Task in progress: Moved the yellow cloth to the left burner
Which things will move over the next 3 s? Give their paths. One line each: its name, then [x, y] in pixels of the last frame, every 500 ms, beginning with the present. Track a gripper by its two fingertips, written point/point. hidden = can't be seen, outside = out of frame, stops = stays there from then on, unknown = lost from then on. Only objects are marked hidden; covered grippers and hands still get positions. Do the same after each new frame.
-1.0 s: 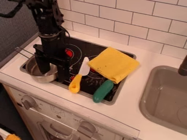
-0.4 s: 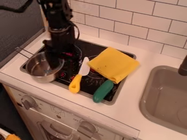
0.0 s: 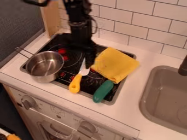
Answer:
yellow cloth: [114, 64] [114, 64] [113, 64] [97, 57] [77, 49] [65, 46] [60, 46]
black robot gripper: [72, 60]/[89, 68] [97, 59]/[114, 68] [101, 58]/[117, 67] [87, 52]/[101, 59] [67, 45]/[81, 51] [55, 41]/[69, 46] [50, 38]/[64, 42]

